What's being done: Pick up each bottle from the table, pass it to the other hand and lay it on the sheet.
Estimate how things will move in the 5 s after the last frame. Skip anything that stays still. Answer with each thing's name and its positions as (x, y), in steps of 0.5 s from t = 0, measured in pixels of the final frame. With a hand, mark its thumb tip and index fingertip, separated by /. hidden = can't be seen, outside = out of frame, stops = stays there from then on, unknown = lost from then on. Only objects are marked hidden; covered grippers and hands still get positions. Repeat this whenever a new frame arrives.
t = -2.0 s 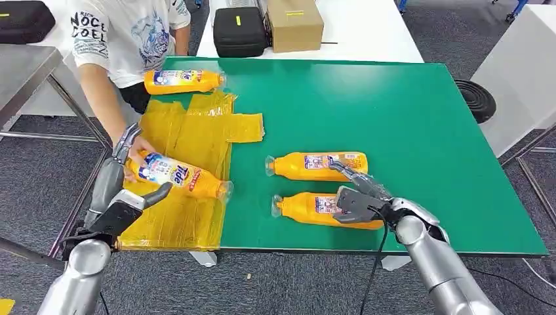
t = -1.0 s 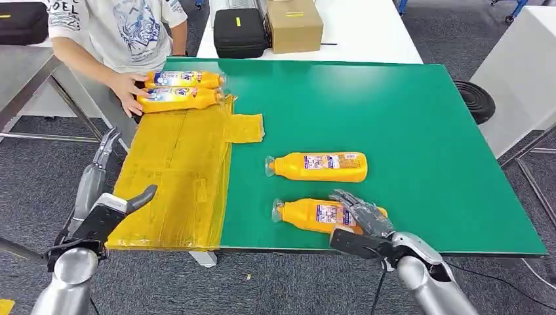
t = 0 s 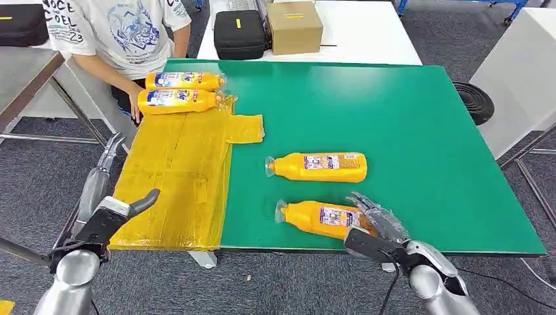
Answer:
orange detergent bottle: (332, 220) (331, 211) (330, 210) (328, 209) (300, 196) (282, 187) (259, 188) (237, 189) (228, 190) stops
left robot hand: (159, 191)/(122, 134) (161, 193)/(128, 139) (161, 193)/(131, 138) (160, 195)/(129, 141) (161, 192)/(126, 140) (160, 189)/(125, 143) (180, 200)/(155, 159) (200, 211)/(184, 175) (209, 216)/(198, 182) (210, 217)/(200, 183) (211, 218)/(202, 184)
right robot hand: (347, 249)/(350, 194) (354, 248)/(355, 201) (352, 238)/(351, 200) (349, 236)/(348, 198) (323, 231)/(324, 187) (303, 224)/(308, 179) (283, 225)/(287, 180) (263, 226)/(266, 181) (255, 226)/(258, 181) stops

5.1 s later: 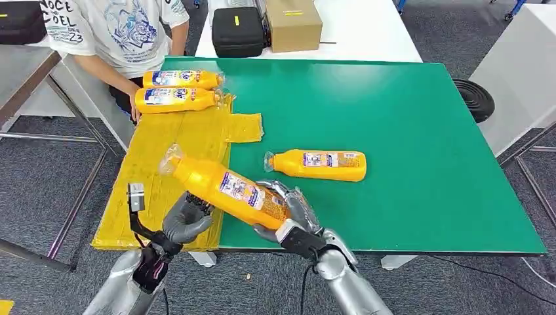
orange detergent bottle: (228, 191) (220, 194) (211, 198) (207, 199) (202, 197) (188, 169) (166, 133) (155, 161) (160, 179) (163, 182) (162, 184)
left robot hand: (211, 218)/(202, 184) (212, 214)/(214, 173) (214, 211)/(226, 162) (212, 209)/(216, 168) (211, 206)/(207, 171) (199, 180)/(186, 146) (174, 150)/(159, 113) (164, 175)/(171, 144) (166, 191)/(177, 164) (170, 195)/(184, 169) (172, 197)/(187, 173)
right robot hand: (255, 226)/(258, 182) (246, 232)/(248, 186) (237, 238)/(237, 191) (236, 242)/(236, 188) (234, 246)/(237, 184) (244, 243)/(248, 183) (272, 231)/(271, 180) (302, 212)/(301, 160) (318, 210)/(317, 158) (320, 213)/(319, 161) (318, 214)/(317, 163)

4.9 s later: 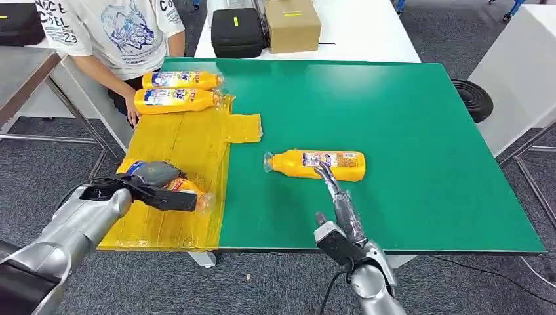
left robot hand: (171, 197)/(185, 173) (174, 199)/(193, 171) (175, 200)/(195, 171) (168, 201)/(189, 171) (156, 203)/(177, 170) (168, 200)/(190, 149) (181, 189)/(186, 135) (188, 185)/(185, 133) (192, 183)/(189, 131) stops
right robot hand: (318, 214)/(317, 163) (317, 214)/(315, 164) (317, 211)/(315, 161) (318, 210)/(316, 161) (318, 206)/(315, 158) (316, 194)/(320, 149) (336, 180)/(347, 140) (352, 181)/(360, 139) (348, 184)/(352, 141) (345, 186)/(347, 145) (345, 189)/(348, 150)
human hand on the left: (140, 108)/(135, 125) (141, 109)/(136, 126) (141, 109)/(136, 127) (140, 108)/(136, 126) (140, 107)/(136, 125) (140, 107)/(135, 124) (140, 106)/(135, 124) (139, 107)/(135, 124) (123, 111)/(120, 125) (118, 119)/(115, 130) (126, 128)/(120, 137)

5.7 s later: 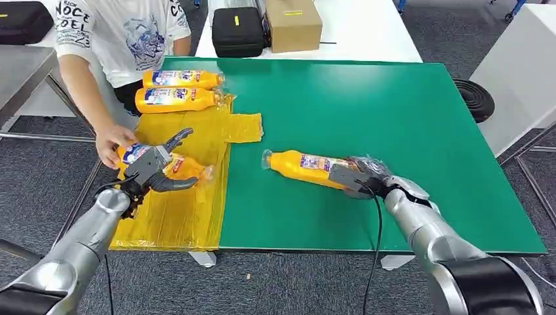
orange detergent bottle: (162, 164) (169, 139) (175, 115) stops
orange detergent bottle: (314, 169) (308, 155) (301, 142) (261, 156) (227, 169) (227, 172) (233, 171) (235, 171) (235, 172) stops
left robot hand: (197, 180)/(193, 131) (185, 177)/(179, 134) (172, 173)/(164, 138) (206, 182)/(196, 146) (234, 189)/(224, 149) (231, 193)/(223, 151) (231, 195)/(221, 155) (237, 189)/(232, 144) (243, 180)/(245, 131) (245, 179)/(247, 137) (245, 178)/(242, 139)
right robot hand: (346, 192)/(349, 157) (334, 187)/(343, 151) (322, 181)/(337, 144) (288, 195)/(300, 155) (258, 209)/(267, 167) (257, 214)/(266, 171) (258, 214)/(270, 172) (255, 215)/(270, 174) (253, 218)/(267, 177) stops
human hand on the left: (136, 140)/(129, 147) (128, 125)/(119, 136) (119, 110)/(110, 124) (128, 112)/(122, 128) (135, 113)/(132, 131) stops

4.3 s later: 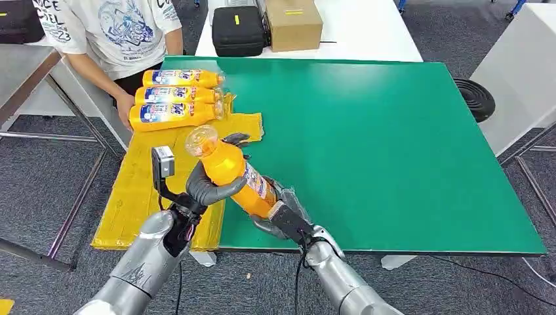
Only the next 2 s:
orange detergent bottle: (234, 173) (232, 173) (224, 163) (190, 116) (154, 138)
left robot hand: (245, 179)/(248, 136) (245, 178)/(244, 138) (238, 170)/(231, 133) (203, 133)/(182, 95) (171, 155)/(171, 126)
right robot hand: (252, 218)/(265, 178) (250, 218)/(266, 175) (254, 216)/(269, 172) (279, 210)/(281, 173) (309, 200)/(306, 165)

